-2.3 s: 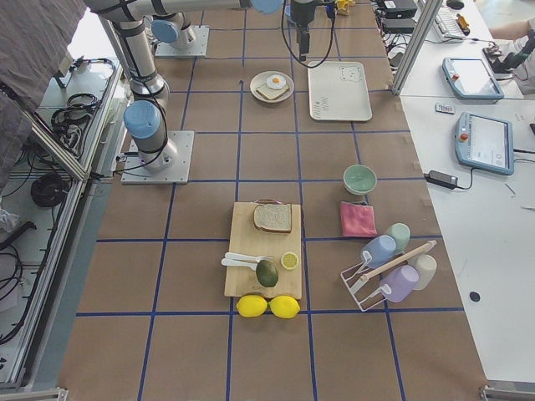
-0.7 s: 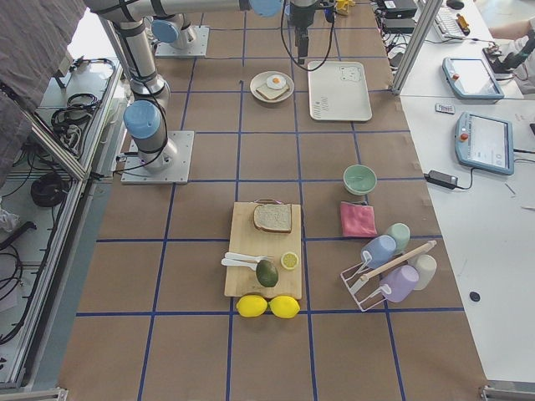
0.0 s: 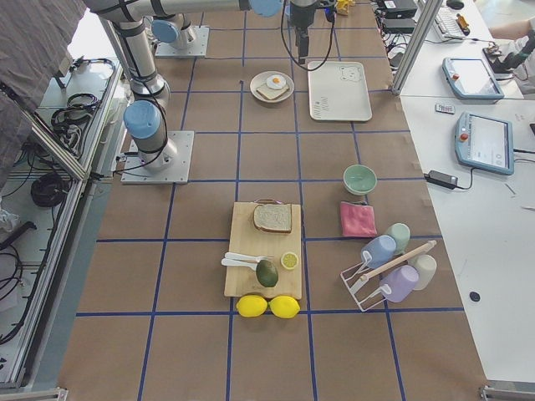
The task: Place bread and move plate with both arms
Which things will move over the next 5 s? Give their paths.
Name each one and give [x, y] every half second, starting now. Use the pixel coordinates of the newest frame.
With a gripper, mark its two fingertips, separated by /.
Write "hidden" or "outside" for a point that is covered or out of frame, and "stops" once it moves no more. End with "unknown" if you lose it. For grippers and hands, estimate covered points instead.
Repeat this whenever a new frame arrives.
slice of bread: [273, 218] [273, 218] [273, 218] [273, 218] [273, 218] [273, 218] [273, 218] [273, 217] [275, 215] [277, 213] [282, 196]
robot's right gripper: [299, 47]/[302, 64] [299, 48]/[302, 65] [295, 56]/[298, 71] [297, 93]/[300, 110] [281, 163]/[280, 183] [276, 189]/[275, 209] [276, 199]/[277, 217] [270, 206]/[271, 216] [269, 209]/[269, 211] [271, 206]/[271, 207] [279, 193]/[279, 194]

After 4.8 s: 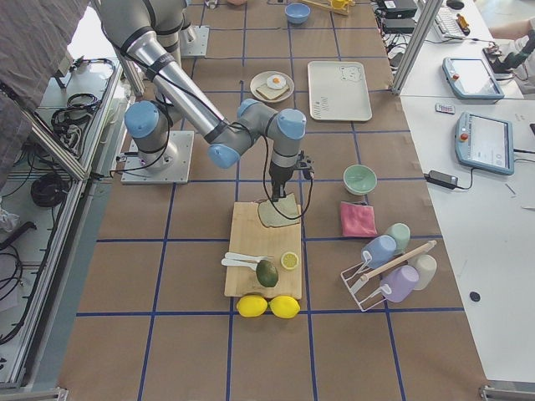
slice of bread: [278, 211] [287, 172] [296, 133] [289, 114] [280, 96] [273, 80] stops
robot's left gripper: outside/[281, 3] outside/[281, 3] outside/[281, 3] outside/[280, 4] outside/[280, 5] outside/[281, 6] outside/[281, 7] outside/[282, 8] [276, 22]/[280, 31] [269, 51]/[275, 59] [263, 65]/[269, 73]
robot's right gripper: [274, 200]/[275, 202] [286, 180]/[286, 181] [293, 123]/[293, 124] [279, 78]/[278, 79] [275, 67]/[275, 67] [271, 69]/[271, 70] [272, 69]/[271, 70] [287, 54]/[286, 66] [308, 50]/[312, 66] [299, 46]/[304, 63] [298, 47]/[304, 64]

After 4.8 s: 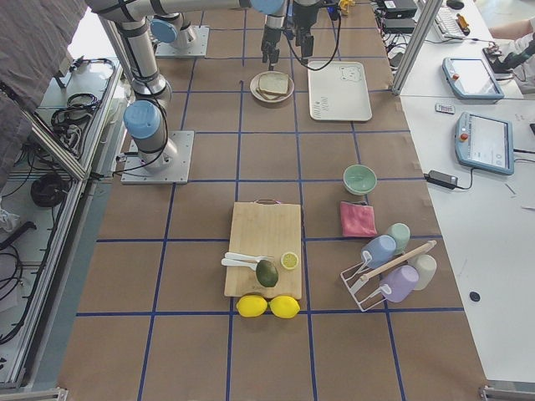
slice of bread: [273, 84] [273, 84] [275, 83] [281, 79] [286, 75] [304, 77] [322, 79] [335, 81] stops
cream plate with egg on toast: [272, 87] [272, 87] [273, 86] [279, 82] [285, 78] [304, 80] [323, 83] [337, 84] stops
robot's left gripper: [265, 62]/[271, 69] [263, 68]/[267, 74] [263, 72]/[265, 76] [265, 74]/[265, 74] [275, 66]/[276, 66] [301, 60]/[302, 60] [322, 68]/[322, 68] [320, 67]/[325, 69] [303, 35]/[312, 42] outside/[282, 4] outside

